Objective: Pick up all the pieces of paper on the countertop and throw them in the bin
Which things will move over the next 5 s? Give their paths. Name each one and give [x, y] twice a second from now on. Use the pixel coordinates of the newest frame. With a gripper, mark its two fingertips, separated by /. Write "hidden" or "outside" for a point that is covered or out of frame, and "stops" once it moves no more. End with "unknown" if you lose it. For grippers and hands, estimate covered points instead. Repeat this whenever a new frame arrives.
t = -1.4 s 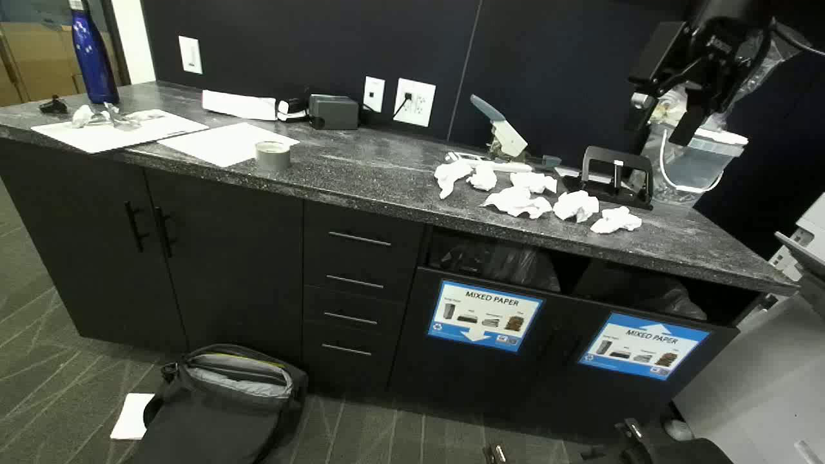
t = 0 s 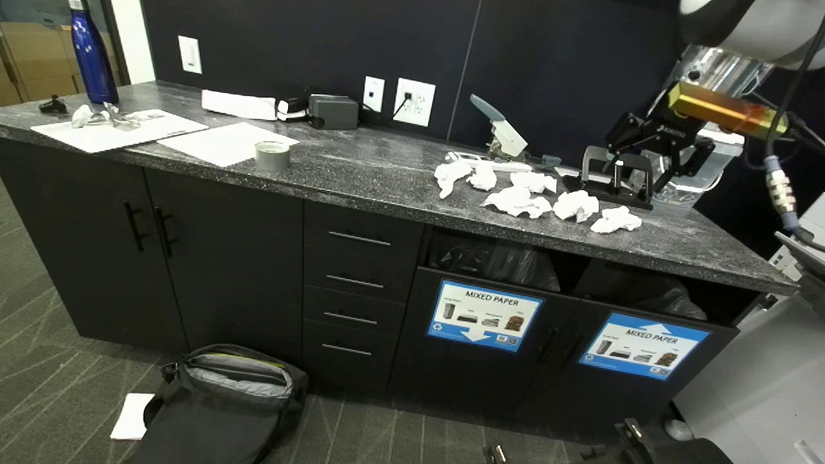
crumpled white paper: [616, 220] [616, 220] [616, 220] [616, 220] [616, 220] [616, 220] [614, 223] [611, 234] [592, 258] [570, 298] [543, 324]
gripper: [654, 189]/[608, 173] [640, 198]/[602, 180] [651, 212]/[620, 192] [644, 220]/[614, 203] [640, 225]/[611, 209] [626, 233]/[605, 221] [617, 232]/[610, 229] [616, 245]/[610, 243] [593, 265]/[586, 263] [579, 315]/[571, 314] [540, 334]/[535, 335]

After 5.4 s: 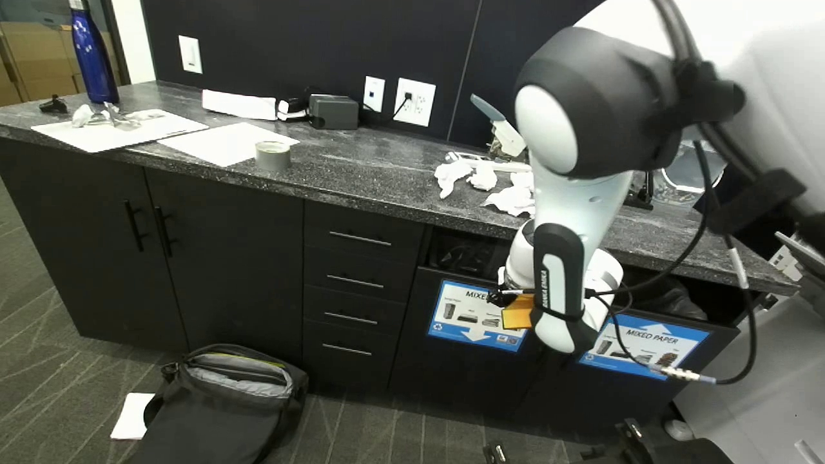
gripper: [514, 309]/[509, 310] [502, 295]/[497, 295] [499, 280]/[494, 281] [499, 280]/[494, 280] [499, 279]/[494, 280] [499, 286]/[494, 287] [498, 308]/[493, 309] [494, 289]/[489, 290] [492, 281]/[487, 283] [488, 282]/[483, 283] [488, 271]/[483, 271]

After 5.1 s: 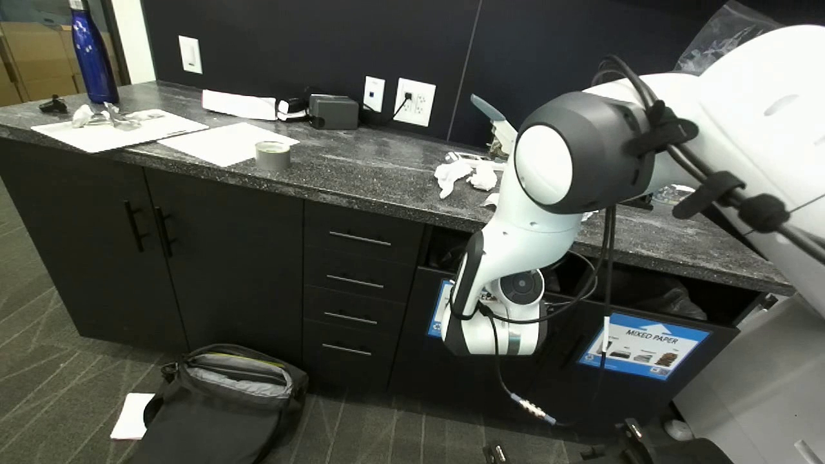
gripper: [487, 270]/[483, 271] [485, 264]/[480, 265] [498, 259]/[482, 263] [506, 254]/[476, 262] [509, 258]/[478, 266] [527, 253]/[494, 264] [552, 260]/[518, 266] [550, 206]/[514, 209] [557, 155]/[520, 152] [593, 175]/[557, 170] [602, 190]/[566, 183]

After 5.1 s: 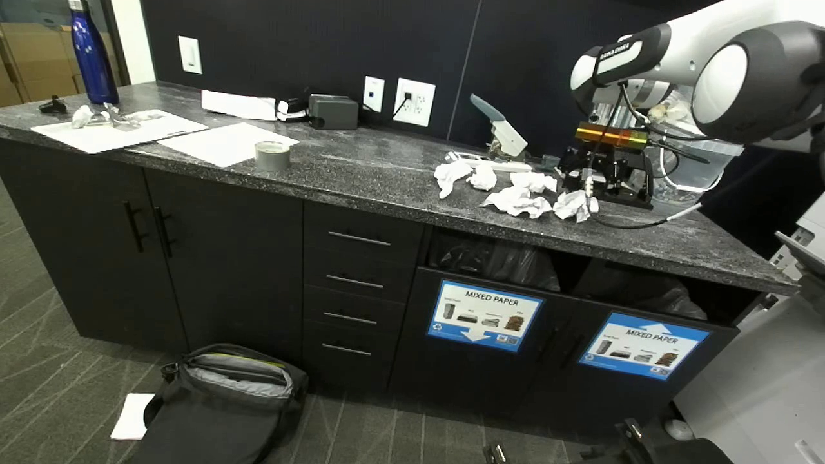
crumpled white paper: [576, 206] [581, 206] [579, 208] [577, 211] [577, 224] [572, 245] [535, 297] [516, 344] [517, 343] [515, 311] [520, 285]
gripper: [602, 196]/[567, 188] [601, 211]/[568, 203] [587, 216]/[571, 213] [575, 219]/[571, 218] [577, 236]/[570, 235] [568, 257]/[563, 256] [528, 305]/[523, 304] [504, 353]/[498, 353] [510, 335]/[504, 336] [509, 310]/[504, 310] [509, 289]/[504, 290]

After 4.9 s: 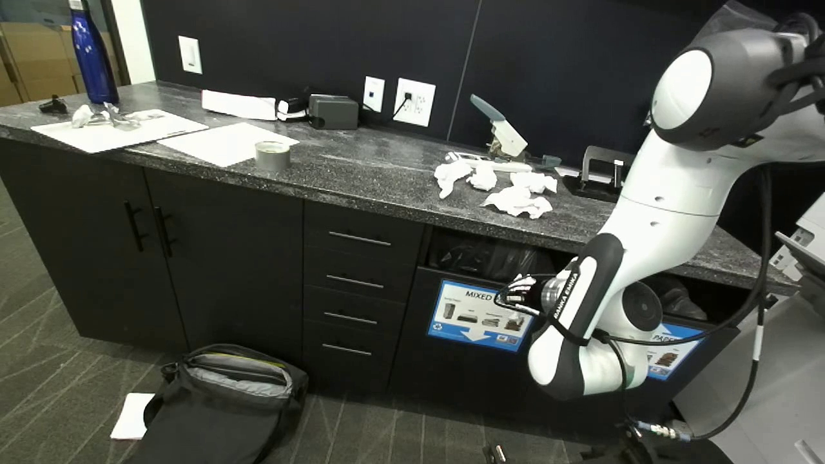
crumpled white paper: [521, 290] [518, 271] [508, 262] hidden hidden hidden hidden hidden hidden hidden hidden
gripper: [510, 296]/[505, 297] [506, 277]/[502, 277] [498, 265]/[493, 265] [496, 259]/[485, 261] [509, 255]/[484, 255] [520, 255]/[491, 251] [494, 250]/[466, 249] [506, 254]/[476, 251] [504, 269]/[472, 263] [525, 272]/[486, 264] [545, 218]/[507, 212]

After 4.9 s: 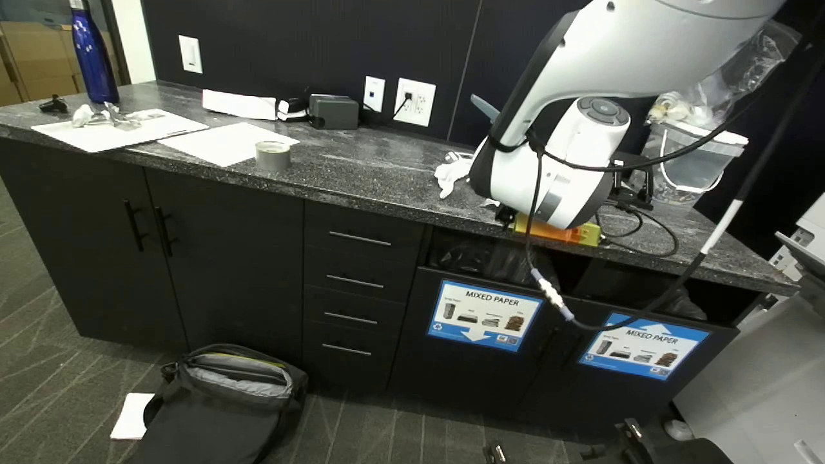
large crumpled white paper: [517, 202] [517, 202] [517, 202] [517, 202] [516, 202] [513, 203] [512, 209] [513, 236] [514, 264] [523, 283] [535, 294]
gripper: [543, 235]/[504, 229] [540, 170]/[504, 163] [529, 178]/[497, 164] [532, 199]/[502, 185] [526, 209]/[499, 199] [521, 206]/[511, 203] [516, 213]/[509, 212] [515, 235]/[508, 235] [515, 262]/[508, 262] [517, 282]/[510, 283] [532, 292]/[526, 294]

